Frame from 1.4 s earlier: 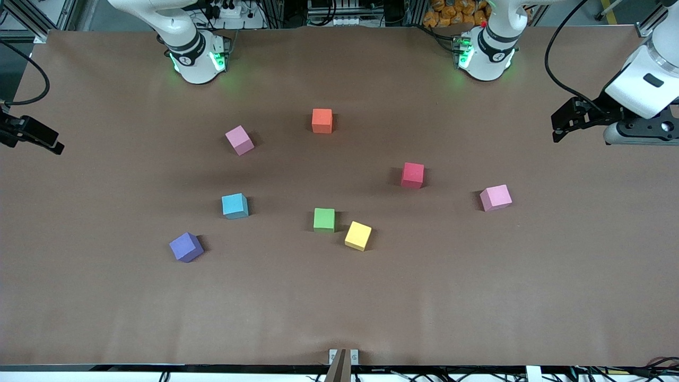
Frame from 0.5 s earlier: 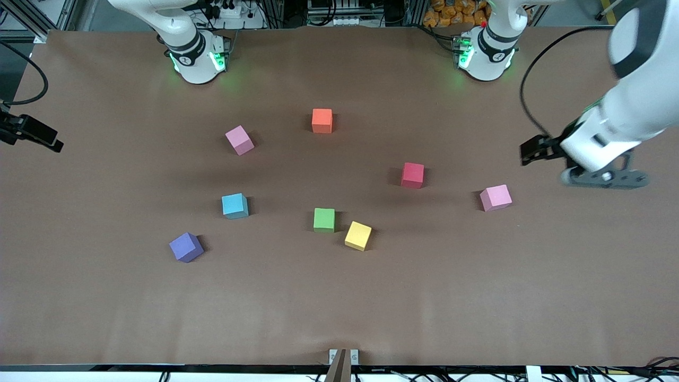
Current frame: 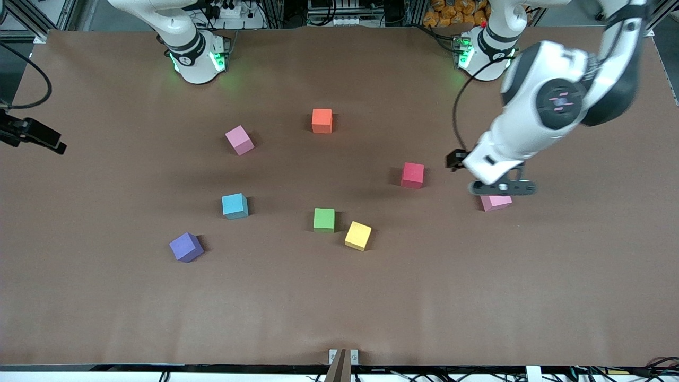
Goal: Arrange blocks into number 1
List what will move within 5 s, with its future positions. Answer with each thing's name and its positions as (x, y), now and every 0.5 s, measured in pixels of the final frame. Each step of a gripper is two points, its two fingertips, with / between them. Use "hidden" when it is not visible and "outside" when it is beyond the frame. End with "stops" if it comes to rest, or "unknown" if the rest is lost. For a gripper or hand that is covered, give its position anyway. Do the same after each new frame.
robot's left gripper: (453, 169)/(488, 169) (406, 173)/(438, 171) (398, 179)/(428, 175) (416, 177)/(445, 175) (402, 175)/(430, 175) (398, 175)/(426, 176) (397, 177)/(424, 177) (401, 179)/(418, 179) stops
robot's right gripper: (22, 144)/(64, 151) (71, 176)/(109, 182) (116, 201)/(149, 208) (162, 210)/(194, 212) (217, 194)/(246, 192) (261, 152)/(290, 153) (291, 130)/(318, 129) (303, 127)/(329, 124) (306, 126)/(329, 124) (312, 126)/(326, 127) (322, 122)/(338, 122)

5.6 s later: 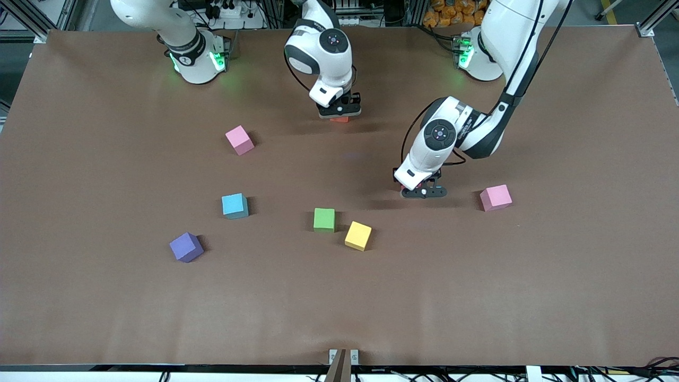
light blue block: (234, 206) (234, 206) (234, 206) (234, 206) (234, 206) (234, 206) (234, 206) (235, 206) (236, 206) (240, 204) (252, 200)
robot's left gripper: (402, 183)/(419, 182) (402, 183)/(419, 183) (386, 177)/(404, 175) (348, 144)/(366, 143) (326, 126)/(342, 126) (326, 127)/(343, 127) (328, 125)/(344, 125) (328, 124)/(344, 124) (323, 123)/(347, 122) (332, 146)/(358, 139) (356, 197)/(377, 178)
robot's right gripper: (331, 116)/(347, 114) (327, 115)/(351, 112) (308, 127)/(336, 127) (251, 174)/(281, 171) (221, 192)/(250, 188) (220, 204)/(249, 196) (204, 219)/(232, 210) (216, 216)/(243, 208) (219, 215)/(245, 207) (222, 213)/(243, 208) (232, 212)/(248, 209)

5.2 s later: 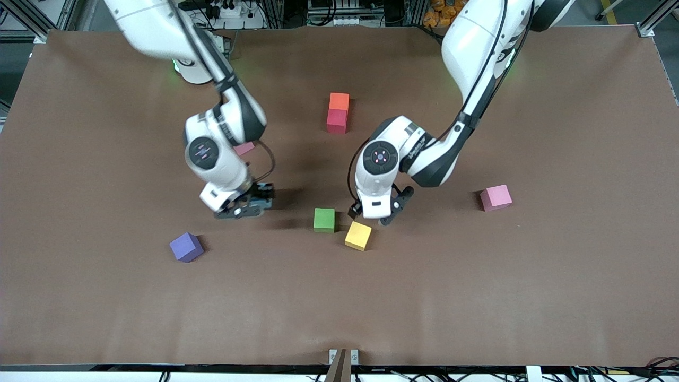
light blue block: (258, 197) (305, 167) (328, 147) (336, 138) hidden hidden hidden (338, 132) hidden (338, 132) hidden
yellow block: (358, 236) (358, 236) (358, 236) (358, 236) (358, 236) (357, 236) (356, 224) (356, 214) hidden hidden hidden
robot's left gripper: (358, 214)/(375, 192) (364, 240)/(374, 214) (366, 254)/(371, 227) (358, 254)/(365, 228) (354, 251)/(362, 226) (354, 247)/(361, 230) (355, 240)/(365, 224) (342, 208)/(357, 196) (318, 177)/(335, 169) (317, 168)/(334, 163) (327, 170)/(345, 167)
robot's right gripper: (252, 200)/(269, 199) (302, 166)/(320, 165) (318, 150)/(335, 149) (324, 142)/(340, 141) (329, 136)/(345, 136) (326, 135)/(350, 134) (298, 140)/(327, 137) (231, 181)/(261, 176) (181, 222)/(210, 211) (157, 247)/(186, 232) (154, 263)/(181, 245)

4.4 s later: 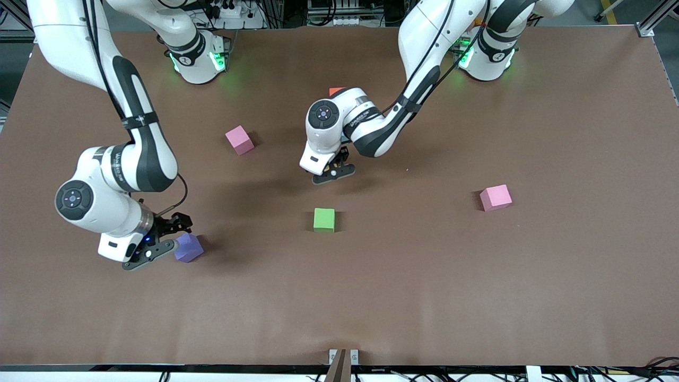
purple block: (187, 247) (187, 247) (187, 247) (187, 247) (187, 247) (187, 247) (184, 249) (189, 250) (238, 221) (297, 185) (329, 170)
robot's left gripper: (316, 170)/(333, 165) (323, 168)/(341, 164) (331, 169)/(349, 168) (328, 158)/(345, 157) (330, 154)/(347, 153) (329, 152)/(347, 152) (324, 150)/(350, 150) (333, 156)/(361, 153) (390, 190)/(420, 181) (465, 201)/(499, 189) (500, 188)/(536, 176)
robot's right gripper: (159, 245)/(188, 230) (155, 259)/(183, 241) (158, 264)/(185, 248) (163, 263)/(189, 247) (168, 261)/(194, 245) (173, 257)/(198, 241) (171, 254)/(190, 243) (173, 254)/(189, 245) (222, 226)/(240, 221) (294, 178)/(312, 177) (317, 166)/(335, 165)

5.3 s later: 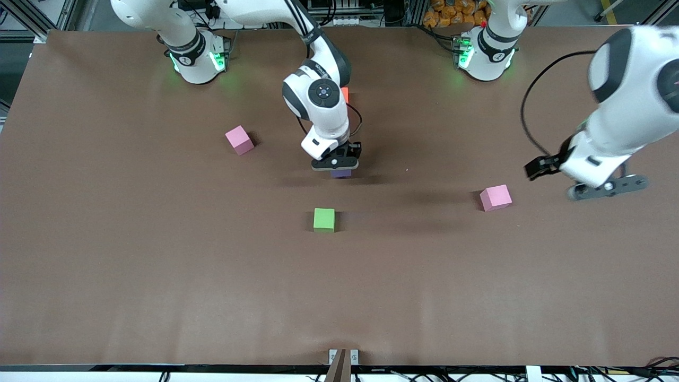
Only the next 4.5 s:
robot's left gripper: (531, 178)/(569, 171) (559, 158)/(601, 150) (554, 156)/(596, 150) (552, 154)/(594, 150) (561, 146)/(607, 145) (563, 135)/(609, 134) (557, 132)/(604, 131) (541, 129)/(587, 129) stops
robot's right gripper: (331, 163)/(348, 162) (333, 160)/(350, 159) (330, 160)/(350, 159) (328, 160)/(355, 159) (293, 160)/(321, 151) (211, 169)/(248, 162) (82, 157)/(120, 164) (34, 143)/(74, 147) (25, 138)/(67, 143) (26, 136)/(68, 141)

